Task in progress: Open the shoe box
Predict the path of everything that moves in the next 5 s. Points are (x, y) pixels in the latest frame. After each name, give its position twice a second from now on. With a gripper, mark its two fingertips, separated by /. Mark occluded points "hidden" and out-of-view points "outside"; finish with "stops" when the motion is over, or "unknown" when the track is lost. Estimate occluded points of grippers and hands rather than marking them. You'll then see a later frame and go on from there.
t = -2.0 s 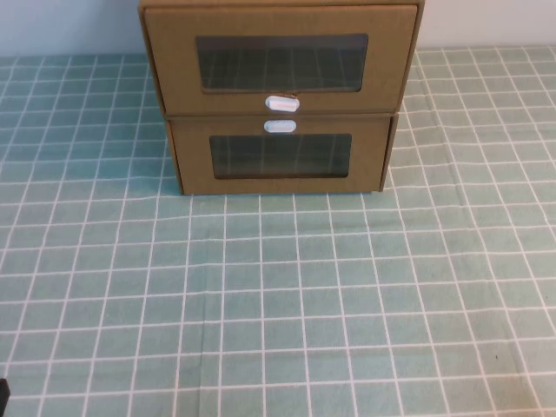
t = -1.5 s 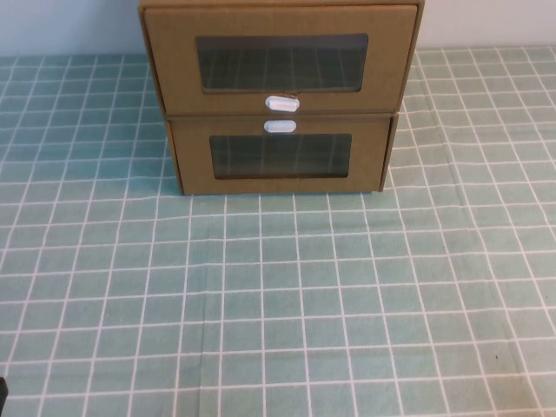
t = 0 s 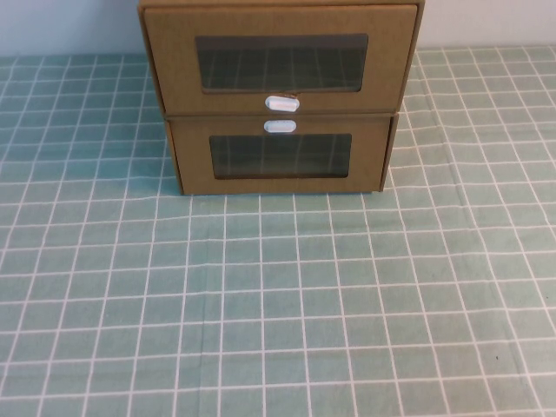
brown cardboard shoe box drawer: (281, 60) (281, 60) (281, 60) (281, 60) (284, 66) (286, 72) (286, 73) (286, 72) (287, 70) (287, 79) (285, 95)
left gripper: outside outside outside outside (243, 0)/(236, 5) (276, 0)/(268, 5) (289, 0)/(280, 5) (293, 0)/(284, 6) (295, 0)/(287, 6) (293, 0)/(284, 6) (287, 0)/(278, 5)
right gripper: outside outside outside outside (362, 178)/(378, 231) (305, 146)/(298, 175) (289, 120)/(281, 145) (286, 105)/(281, 125) (285, 102)/(281, 115) (285, 126)/(281, 137) (285, 163)/(281, 174)

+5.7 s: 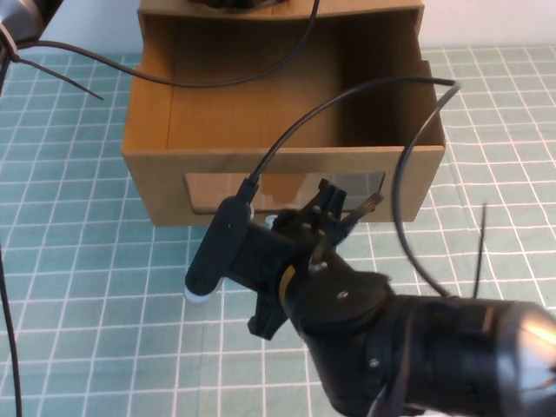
left gripper: (280, 0)/(269, 3) outside outside outside outside outside outside (2, 369)/(13, 373) (6, 382)/(18, 384) stops
right gripper: (286, 215)/(281, 228) (389, 147)/(370, 194) (492, 79)/(460, 160) outside (542, 182)/(554, 256) (524, 202)/(537, 268) (502, 231)/(513, 285) (477, 276)/(483, 309) (515, 309)/(525, 330) outside outside

